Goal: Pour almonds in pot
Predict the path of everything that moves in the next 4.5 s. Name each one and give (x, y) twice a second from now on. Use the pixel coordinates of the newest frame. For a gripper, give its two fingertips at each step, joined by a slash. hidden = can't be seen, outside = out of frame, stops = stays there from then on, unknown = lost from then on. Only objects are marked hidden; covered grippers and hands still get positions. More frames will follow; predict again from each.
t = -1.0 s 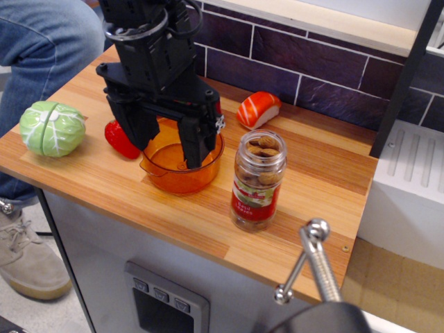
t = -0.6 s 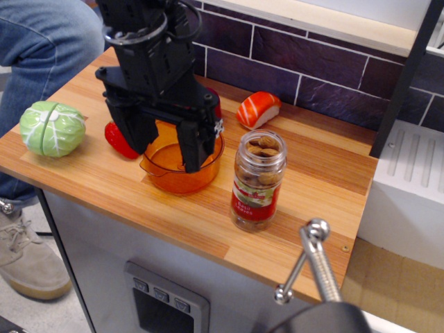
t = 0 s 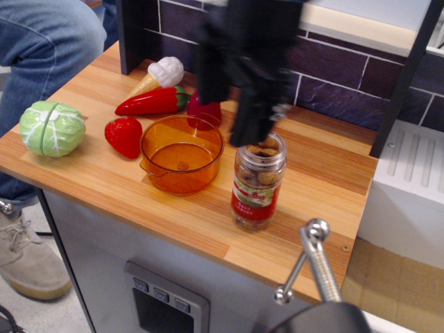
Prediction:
clear almond jar with red label: (257, 182) (257, 182) (257, 182) (257, 182) (241, 184) (241, 174) (252, 158) (261, 140) (264, 121) (261, 126)
black robot gripper: (210, 101)/(243, 144) (274, 103)/(288, 153) (289, 133)/(295, 178) (275, 163)/(279, 202) (250, 170)/(250, 209) (249, 161)/(246, 197) (266, 144)/(261, 174) (279, 125)/(272, 150) (276, 99)/(269, 121) (273, 105)/(266, 128)

